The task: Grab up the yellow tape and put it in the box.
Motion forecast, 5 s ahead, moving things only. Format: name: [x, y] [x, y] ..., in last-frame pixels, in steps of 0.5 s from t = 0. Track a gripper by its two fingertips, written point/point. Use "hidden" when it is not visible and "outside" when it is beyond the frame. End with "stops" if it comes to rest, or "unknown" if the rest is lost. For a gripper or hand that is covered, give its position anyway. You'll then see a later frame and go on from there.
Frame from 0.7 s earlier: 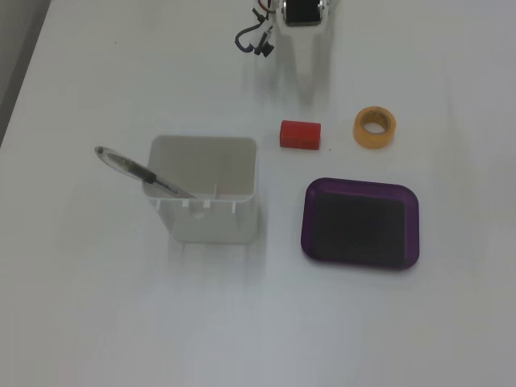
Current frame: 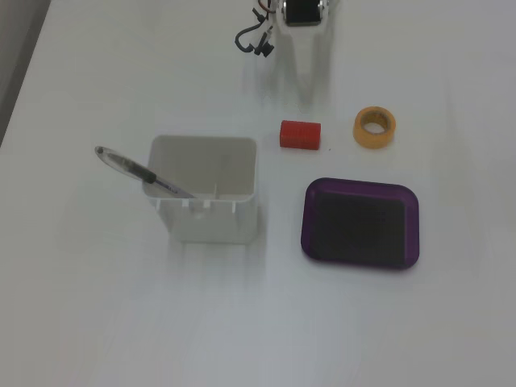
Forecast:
gripper: [303, 87]/[303, 87] [303, 87]/[303, 87] [303, 80]/[303, 80] [316, 77]/[316, 77] [342, 69]/[342, 71] [343, 79]/[343, 79] [340, 81]/[340, 82] [325, 91]/[325, 91] [320, 85]/[320, 85] [356, 68]/[358, 70] [351, 92]/[362, 114]

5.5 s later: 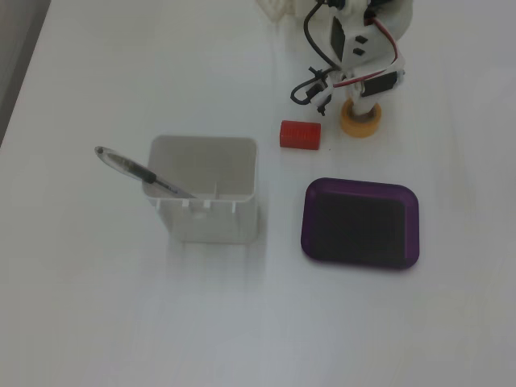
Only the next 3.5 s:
yellow tape roll: [360, 118] [374, 155] [388, 192] [394, 217] [391, 223] [388, 228] stops
gripper: [352, 104]/[353, 105] [409, 115]/[409, 115] [399, 181]/[399, 181] [388, 203]/[388, 203] [384, 196]/[395, 219] [401, 96]/[420, 120] [354, 56]/[366, 76] [322, 74]/[326, 85]

